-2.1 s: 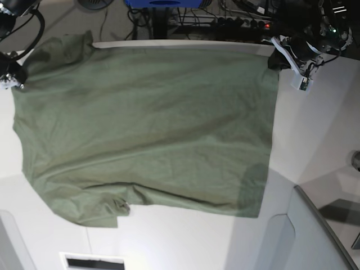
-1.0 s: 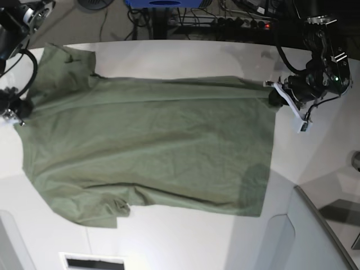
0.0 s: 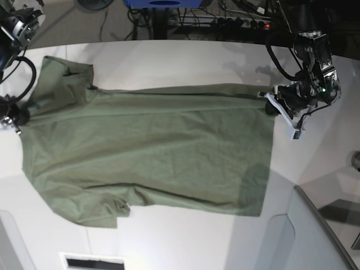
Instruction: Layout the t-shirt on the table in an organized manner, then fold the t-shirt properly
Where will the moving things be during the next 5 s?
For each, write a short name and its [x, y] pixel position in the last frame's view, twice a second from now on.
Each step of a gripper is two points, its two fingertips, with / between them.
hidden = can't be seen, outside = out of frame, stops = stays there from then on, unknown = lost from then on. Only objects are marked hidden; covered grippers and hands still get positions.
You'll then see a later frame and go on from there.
robot's left gripper: [269, 112]/[269, 112] [278, 117]/[266, 116] [315, 112]/[297, 110] [313, 99]/[295, 97] [313, 101]/[295, 98] [314, 101]/[295, 98] [314, 100]/[296, 98] [312, 88]/[295, 87] [301, 74]/[284, 73] [300, 74]/[283, 74] [278, 82]/[263, 84]
robot's right gripper: [26, 124]/[25, 124] [21, 141]/[13, 129] [41, 98]/[30, 89] [51, 77]/[41, 68] [49, 88]/[48, 87] [65, 176]/[65, 176] [77, 185]/[77, 185] [46, 168]/[35, 157] [38, 110]/[34, 96] [22, 122]/[20, 108] [25, 110]/[25, 109]

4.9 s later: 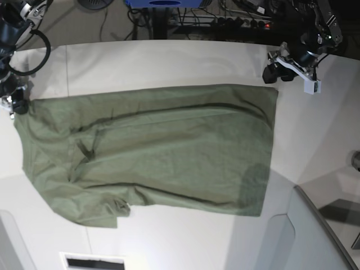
green t-shirt: [147, 150] [147, 150] [147, 150] [148, 150] [153, 150] [157, 151] [159, 154] [163, 157] [162, 141] [160, 134] [157, 132]
robot's left gripper: [282, 79]/[267, 81] [276, 93]/[263, 97] [276, 94]/[263, 99] [268, 95]/[267, 95] [283, 104]/[282, 104] [291, 99]/[290, 99] [291, 91]/[290, 92] [298, 95]/[297, 95] [296, 87]/[296, 87] [291, 77]/[290, 77] [289, 77]/[288, 77]
robot's right gripper: [25, 110]/[25, 109] [27, 110]/[27, 109] [27, 110]/[27, 109] [27, 110]/[27, 109] [24, 121]/[24, 120] [21, 132]/[21, 131] [25, 118]/[24, 117] [25, 122]/[24, 121] [28, 105]/[27, 104] [31, 88]/[31, 88] [26, 86]/[26, 85]

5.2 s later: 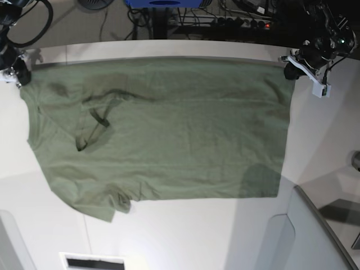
green t-shirt: [156, 130] [154, 127] [153, 124] [154, 121] [159, 119] stops
robot's left gripper: [289, 76]/[288, 76] [287, 69]/[287, 69] [289, 70]/[288, 70] [289, 69]/[288, 69] [300, 65]/[281, 64] [338, 83]/[316, 86] [340, 102]/[318, 103] [335, 104]/[313, 105] [332, 102]/[310, 103] [330, 101]/[308, 103] [329, 101]/[307, 102]
robot's right gripper: [26, 86]/[25, 85] [19, 79]/[19, 78] [19, 74]/[19, 74] [20, 74]/[20, 73] [24, 82]/[19, 67] [6, 120]/outside [37, 164]/[24, 154] [41, 159]/[28, 149] [55, 162]/[41, 153] [50, 162]/[49, 162] [50, 155]/[49, 155]

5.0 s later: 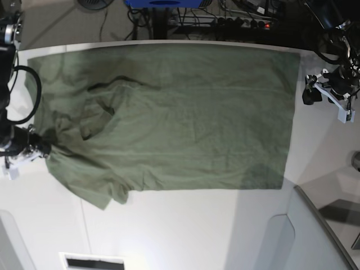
robot's left gripper: [329, 101]/[307, 102] [329, 102]/[307, 103] [329, 101]/[307, 102] [328, 101]/[306, 102] [328, 101]/[306, 102] [328, 101]/[306, 102] [325, 97]/[303, 99] [324, 96]/[303, 98] [316, 100]/[294, 99] [299, 144]/[277, 145] [292, 140]/[273, 144]
robot's right gripper: [50, 155]/[49, 155] [56, 130]/[55, 130] [50, 159]/[40, 150] [61, 149]/[49, 141] [62, 150]/[50, 143] [61, 149]/[57, 146] [60, 153]/[57, 151] [55, 150]/[54, 149] [54, 163]/[53, 162] [67, 165]/[66, 165] [67, 165]/[66, 165]

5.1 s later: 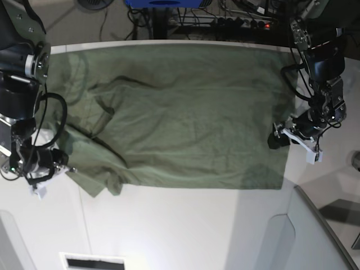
green t-shirt: [164, 116] [164, 116] [164, 116] [163, 113] [161, 110] stops
robot's left gripper: [294, 140]/[273, 144] [302, 136]/[281, 141] [281, 142]/[270, 144] [279, 151]/[279, 151] [283, 114]/[282, 114] [308, 118]/[286, 112] [315, 135]/[297, 140] [303, 140]/[285, 145] [287, 151]/[278, 154] [286, 150]/[281, 152] [300, 141]/[284, 144]

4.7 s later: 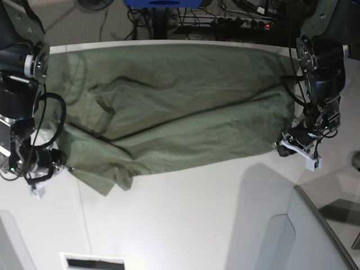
green t-shirt: [161, 109] [161, 109] [161, 109] [161, 109] [163, 112] [165, 116] stops
robot's left gripper: [288, 150]/[283, 151] [301, 137]/[284, 140] [300, 140]/[283, 144] [296, 142]/[288, 144] [292, 146]/[291, 146] [298, 186]/[297, 186] [294, 197]/[293, 197] [294, 190]/[293, 190] [296, 192]/[295, 192] [296, 184]/[296, 184] [295, 175]/[294, 175]
robot's right gripper: [66, 165]/[65, 165] [66, 165]/[65, 165] [66, 165]/[65, 165] [66, 165]/[65, 165] [64, 164]/[63, 164] [61, 178]/[60, 178] [69, 202]/[68, 202] [59, 187]/[58, 186] [62, 194]/[61, 194] [64, 189]/[63, 189] [76, 170]/[75, 170]

